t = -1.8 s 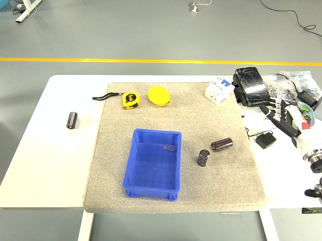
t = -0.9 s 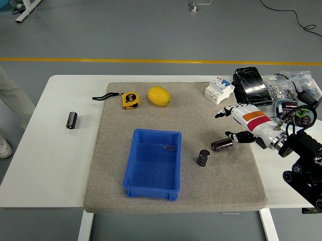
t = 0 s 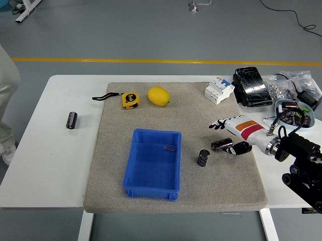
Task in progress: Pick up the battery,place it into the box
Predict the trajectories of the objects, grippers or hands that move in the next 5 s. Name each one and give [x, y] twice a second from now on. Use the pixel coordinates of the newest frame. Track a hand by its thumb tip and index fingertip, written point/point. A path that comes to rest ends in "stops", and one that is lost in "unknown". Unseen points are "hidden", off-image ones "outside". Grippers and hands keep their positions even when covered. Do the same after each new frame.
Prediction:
dark brown cylindrical battery: [222, 145] [222, 145] [222, 145] [221, 145] [220, 144] [218, 143] stops
five-fingered robot hand: [223, 149]/[209, 128] [221, 153]/[208, 132] [222, 153]/[213, 139] [220, 152]/[213, 143] [219, 150]/[212, 142] [220, 148]/[213, 140] [225, 148]/[221, 140] [226, 150]/[220, 136] [223, 152]/[214, 133] [220, 152]/[207, 131] [219, 151]/[205, 135]
human hand on the left: outside outside outside outside outside outside outside outside outside [38, 85]/[37, 89] [33, 76]/[32, 79]
human hand on the right: outside outside outside outside outside [42, 10]/[45, 14] [57, 7]/[60, 10] [64, 13]/[67, 16] [74, 21]/[76, 25] [89, 22]/[91, 25] [98, 24]/[100, 27]

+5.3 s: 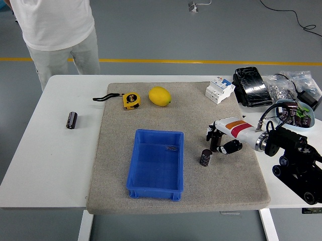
dark brown cylindrical battery: [216, 143] [217, 141] [217, 137] [209, 132] [183, 126] [153, 143] [160, 150] [169, 155] stops
five-fingered robot hand: [217, 149]/[207, 140] [217, 147]/[209, 141] [217, 144]/[210, 138] [209, 139]/[202, 133] [184, 134]/[175, 128] [156, 152]/[142, 144] [159, 154]/[133, 132] [173, 151]/[151, 124] [197, 151]/[183, 134] [206, 162]/[192, 149] [201, 168]/[190, 157]

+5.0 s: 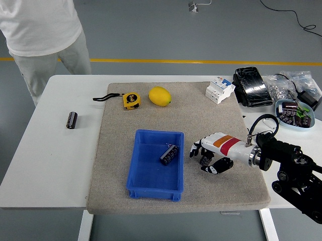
dark brown cylindrical battery: [207, 158] [206, 158] [206, 156] [205, 155] [204, 152] [197, 136] [178, 134] [163, 149] [158, 171] [145, 182] [148, 185]
five-fingered robot hand: [201, 168]/[190, 157] [209, 164]/[194, 153] [208, 162]/[196, 154] [208, 161]/[197, 154] [206, 158]/[198, 153] [199, 142]/[192, 136] [182, 142]/[172, 134] [171, 154]/[153, 140] [178, 154]/[146, 119] [202, 124]/[188, 87] [262, 88]/[274, 61]

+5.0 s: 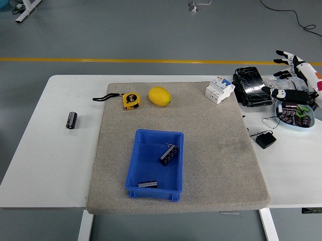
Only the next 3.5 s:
five-fingered robot hand: [262, 88]/[274, 61] [297, 98]/[287, 85] [310, 116]/[294, 103] [313, 118]/[296, 103] [312, 119]/[295, 103] [312, 120]/[295, 103] [310, 121]/[293, 106] [308, 124]/[291, 107]

